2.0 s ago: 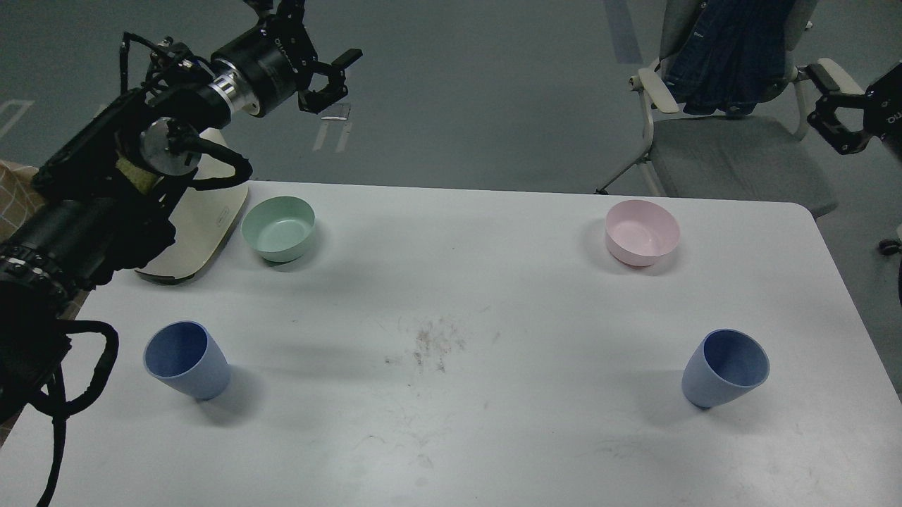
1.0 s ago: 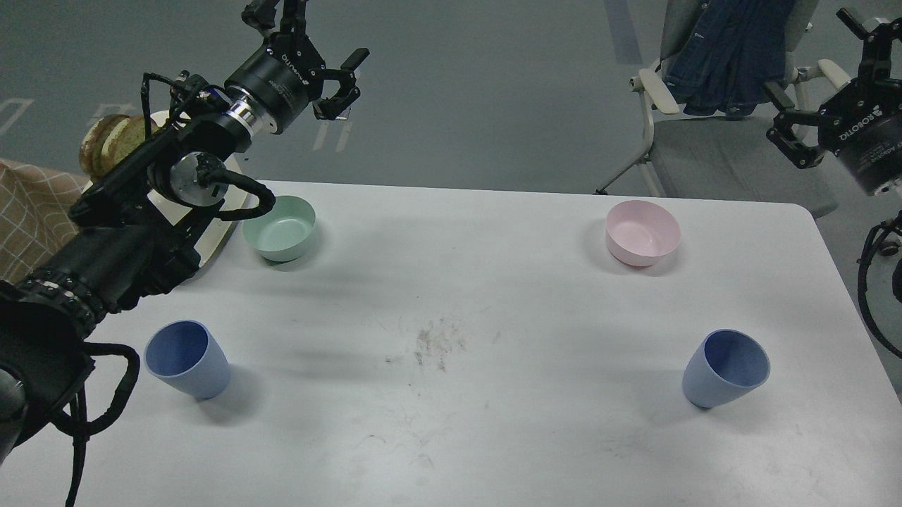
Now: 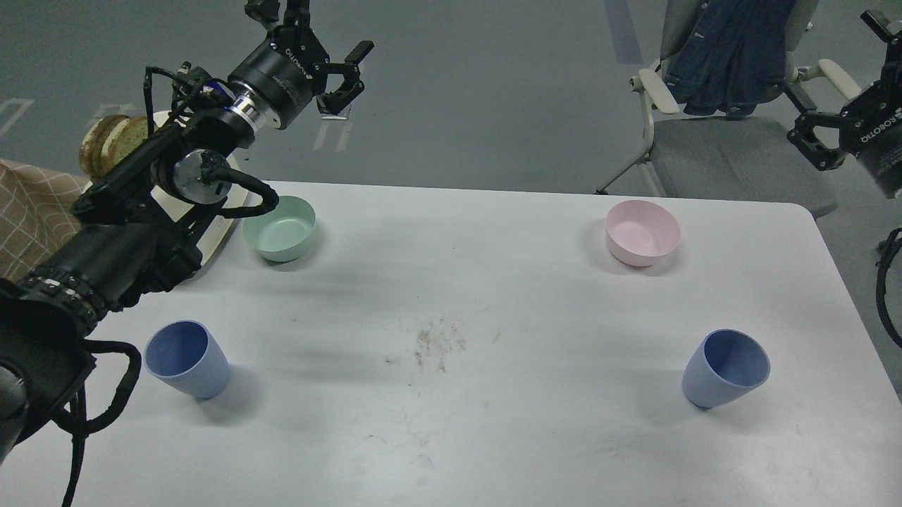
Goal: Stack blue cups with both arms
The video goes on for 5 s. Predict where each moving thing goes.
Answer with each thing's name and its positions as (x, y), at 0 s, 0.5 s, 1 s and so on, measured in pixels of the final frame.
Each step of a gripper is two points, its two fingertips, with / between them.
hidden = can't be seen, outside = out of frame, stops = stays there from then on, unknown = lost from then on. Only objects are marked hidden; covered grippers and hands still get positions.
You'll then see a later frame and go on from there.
blue cup: (187, 361) (187, 361) (187, 361) (187, 361) (187, 361) (187, 361) (187, 361) (218, 323) (361, 252) (500, 280) (523, 300)
robot's left gripper: outside/(373, 39) outside/(376, 41) outside/(352, 42) (287, 200)/(250, 184) (163, 360)/(121, 331) (174, 352)/(134, 333) (171, 341)/(171, 341) (179, 331)/(179, 331) (380, 197)/(380, 197) (501, 264)/(501, 264) (526, 279)/(526, 279)
robot's right gripper: (871, 15)/(795, 82) (870, 14)/(794, 81) (872, 19)/(797, 86) (861, 29)/(788, 94) (853, 39)/(782, 102) (849, 44)/(779, 107) (850, 50)/(780, 112) (850, 50)/(780, 112) outside outside outside

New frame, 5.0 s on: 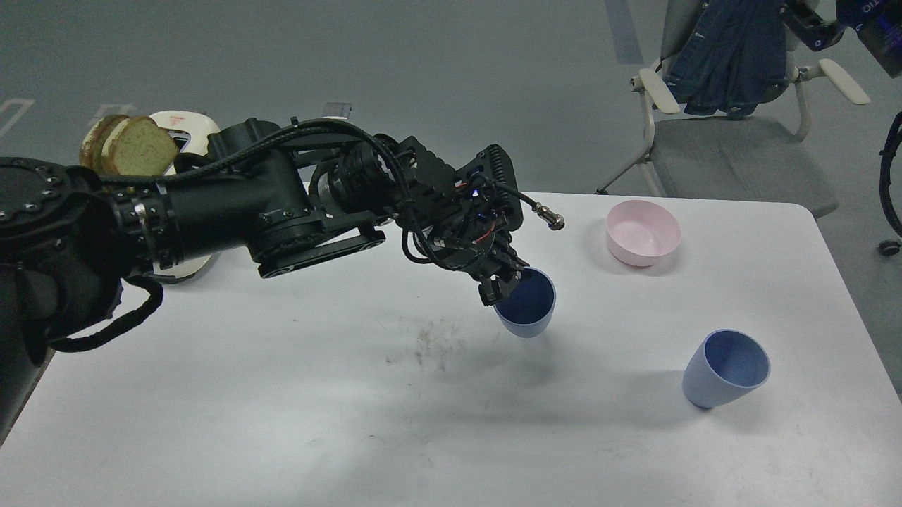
blue cup: (524, 301) (520, 325) (514, 339) (523, 337) stops
blue cup: (724, 369) (724, 369) (724, 369) (724, 369) (724, 369) (724, 369) (724, 369) (723, 369) (722, 371) (738, 296) (685, 242)
robot's left gripper: (526, 280)/(526, 280) (521, 303)/(521, 303) (516, 320)/(513, 312) (525, 325)/(508, 272) (553, 49)/(510, 57) (487, 34)/(461, 73) (501, 53)/(474, 89) (499, 56)/(472, 92) stops
robot's right gripper: outside outside outside outside outside/(843, 51) (833, 187)/(855, 220) (775, 335)/(816, 344) (734, 360)/(760, 364) (734, 367)/(735, 367) (757, 319)/(757, 319) (709, 175)/(709, 175)

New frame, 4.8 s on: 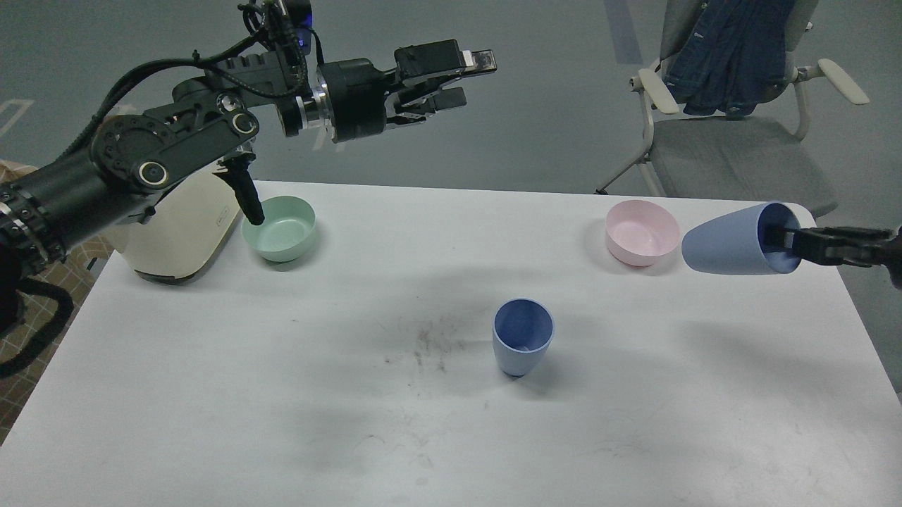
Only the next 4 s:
blue cup: (743, 239) (625, 244) (541, 271) (546, 287) (541, 302) (514, 314) (518, 312) (523, 309) (526, 314)
robot's left gripper: (496, 63)/(470, 99) (498, 64)/(471, 99) (496, 63)/(469, 99) (492, 61)/(465, 97) (489, 60)/(463, 96) (488, 60)/(462, 96) (486, 59)/(460, 95) outside/(411, 57) (387, 60)/(401, 117)
robot's right gripper: (766, 239)/(766, 239) (635, 163)/(635, 163) (550, 253)/(550, 253) (561, 275)/(561, 275) (553, 289)/(555, 284) (551, 292)/(558, 280) (554, 259)/(579, 227) (640, 45)/(662, 81) (716, 37)/(679, 97)

